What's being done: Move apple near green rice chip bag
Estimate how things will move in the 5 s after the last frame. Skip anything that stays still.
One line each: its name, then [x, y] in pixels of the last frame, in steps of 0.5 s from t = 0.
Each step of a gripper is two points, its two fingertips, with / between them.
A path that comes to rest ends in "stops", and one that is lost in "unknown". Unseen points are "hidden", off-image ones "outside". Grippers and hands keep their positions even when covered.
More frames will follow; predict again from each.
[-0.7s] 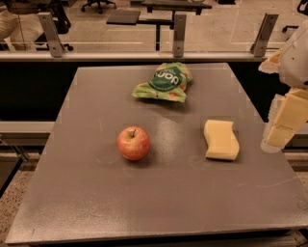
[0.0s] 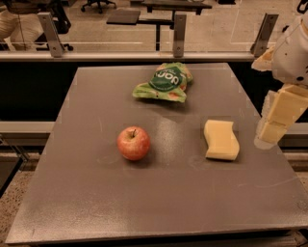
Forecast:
red apple: [134, 143] [134, 143] [134, 143] [134, 143] [134, 143] [134, 143] [133, 144] [134, 141] [137, 133] [143, 117] [147, 113]
robot gripper: [262, 145]/[253, 67] [228, 142]/[220, 68] [190, 145]/[184, 75] [159, 153]/[156, 87] [146, 164]/[142, 99] [142, 171]/[136, 109] [138, 169]/[132, 120] [135, 161]/[131, 127] [138, 151]/[133, 119] [143, 134]/[139, 103] [148, 128]/[144, 100]

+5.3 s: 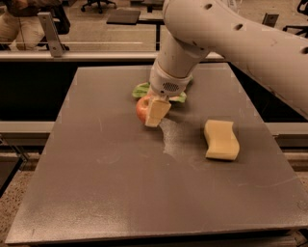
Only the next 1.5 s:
red apple: [151, 110] [153, 110] [156, 110] [158, 110]
robot gripper: [151, 124]/[147, 97] [153, 129]/[150, 94] [155, 134]/[153, 91] [156, 137]/[154, 89]

